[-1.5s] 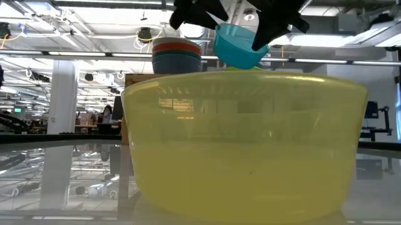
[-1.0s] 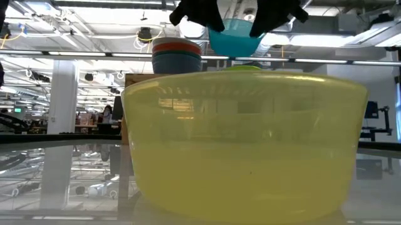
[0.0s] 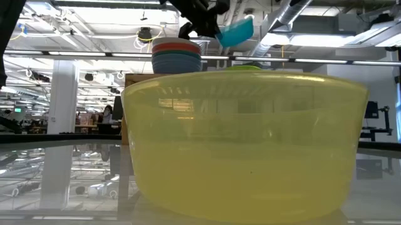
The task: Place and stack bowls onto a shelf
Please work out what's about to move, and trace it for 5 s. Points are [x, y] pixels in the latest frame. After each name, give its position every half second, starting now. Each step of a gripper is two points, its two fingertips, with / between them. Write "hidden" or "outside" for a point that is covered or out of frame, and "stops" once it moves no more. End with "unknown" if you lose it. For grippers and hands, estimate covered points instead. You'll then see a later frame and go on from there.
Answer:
translucent blue bowl: [236, 32] [238, 42] [240, 52] [241, 61] [241, 66] stops
robot's left gripper: [221, 36]/[221, 36] [231, 24]/[231, 24] [234, 46]/[234, 46] [227, 55]/[230, 55] [217, 52]/[223, 52] [218, 54]/[223, 56] [197, 6]/[202, 6] [166, 9]/[171, 10] [166, 14]/[170, 14] [181, 18]/[185, 16] [195, 25]/[200, 18]
robot's right gripper: [278, 2]/[292, 5] [282, 4]/[296, 7] [284, 5]/[297, 8] [284, 6]/[298, 9] [284, 17]/[298, 20] [280, 17]/[294, 22] [228, 24]/[239, 34] [213, 57]/[221, 65] [245, 30]/[252, 38] [311, 44]/[316, 55] outside

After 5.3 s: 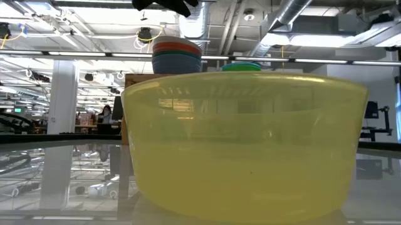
translucent pink bowl: hidden hidden hidden [261, 27] [251, 47] [241, 66] stops
translucent yellow bowl: [244, 146] [244, 146] [244, 146] [244, 146] [244, 146] [244, 146] [244, 146] [244, 146] [244, 146] [213, 143] [248, 48]
robot's left gripper: [190, 14]/[196, 6] [143, 21]/[146, 15] [129, 21]/[130, 16] [126, 47]/[129, 43] [150, 41]/[155, 35] [151, 44]/[157, 38] [174, 45]/[178, 36] [196, 63]/[200, 51] [197, 107]/[199, 94] [200, 134]/[201, 133] [233, 58]/[233, 58]
robot's right gripper: outside outside outside [268, 44]/[268, 44] [249, 61]/[249, 61] [247, 65]/[254, 68] [252, 44]/[260, 48] [277, 22]/[286, 27] [306, 17]/[316, 24] [303, 20]/[313, 27] [296, 8]/[303, 18]

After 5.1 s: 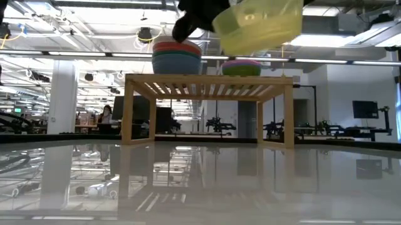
translucent yellow bowl: [259, 24] [263, 17] [260, 29] [265, 31] [261, 34] [243, 52] [241, 62] stops
robot's left gripper: [239, 40]/[239, 40] [243, 25]/[243, 25] [234, 36]/[234, 36] [245, 17]/[246, 17] [222, 11]/[230, 3] [188, 8]/[196, 2] [184, 6]/[193, 0] outside outside outside [107, 8]/[107, 8]
robot's right gripper: [292, 1]/[298, 12] [276, 3]/[281, 13] [274, 29]/[277, 33] [285, 28]/[285, 28] [276, 27]/[276, 27] [259, 56]/[259, 56] [253, 49]/[259, 55] outside outside outside [325, 5]/[325, 5]

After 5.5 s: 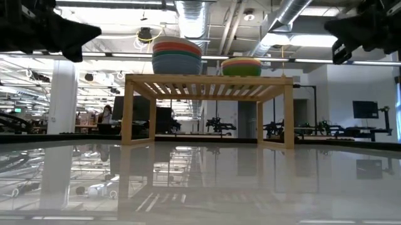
robot's left gripper: [99, 29]/[99, 29] [99, 33]/[99, 33] [100, 40]/[100, 40] [102, 37]/[102, 37] [102, 36]/[102, 36] [102, 54]/[102, 54] [103, 57]/[103, 57] stops
robot's right gripper: [325, 26]/[325, 26] [324, 36]/[323, 37] [325, 45]/[325, 45] [330, 50]/[329, 50] [329, 43]/[329, 43] [328, 54]/[327, 55] stops

